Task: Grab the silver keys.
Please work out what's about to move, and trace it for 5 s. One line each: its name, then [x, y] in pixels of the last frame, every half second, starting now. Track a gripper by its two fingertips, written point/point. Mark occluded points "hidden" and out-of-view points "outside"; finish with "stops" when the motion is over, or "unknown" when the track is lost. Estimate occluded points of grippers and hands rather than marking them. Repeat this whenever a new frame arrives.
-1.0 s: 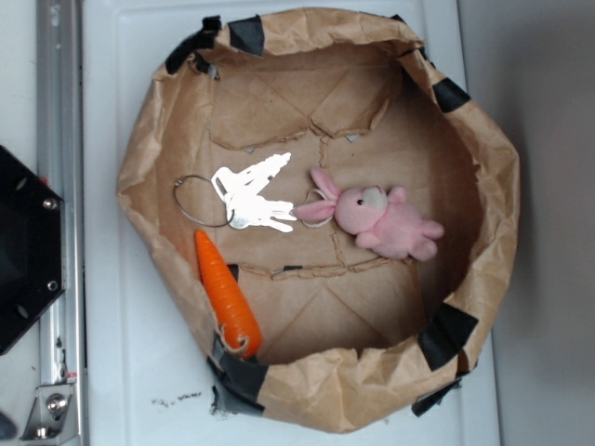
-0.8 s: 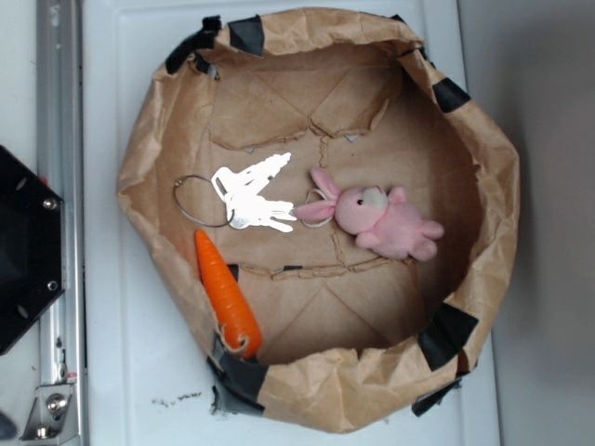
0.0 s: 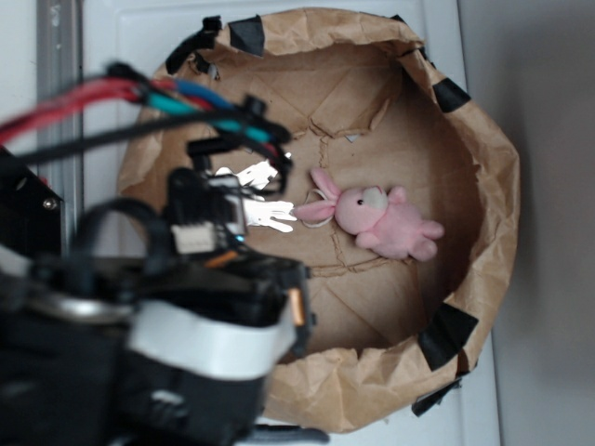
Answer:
orange toy carrot: hidden [228, 295] [228, 295] [228, 295] [228, 295] [228, 295] [228, 295] [229, 296] [231, 297] [251, 299] [275, 300]
robot's right gripper: [229, 227]/[243, 344] [268, 188]/[272, 293] [265, 162]/[265, 264] [255, 157]/[254, 256] [240, 164]/[233, 255] [252, 156]/[248, 244] [234, 161]/[227, 247] [220, 178]/[207, 262] [213, 183]/[194, 263] [233, 179]/[214, 255] [231, 187]/[216, 253]

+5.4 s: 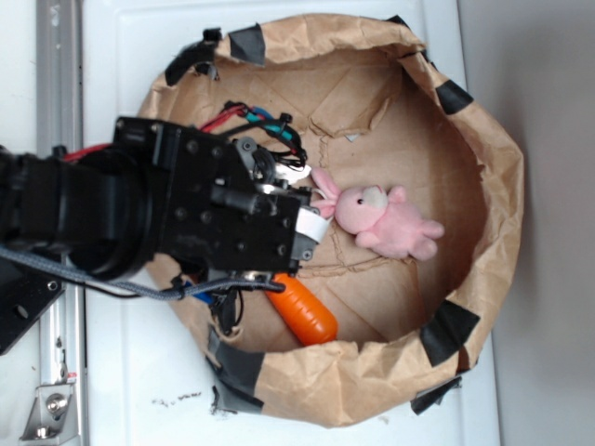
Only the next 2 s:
robot's right gripper: [230, 202]/[222, 238] [228, 209]/[224, 230] [231, 208]/[227, 229] [294, 217]/[298, 243] [290, 237]/[293, 265]

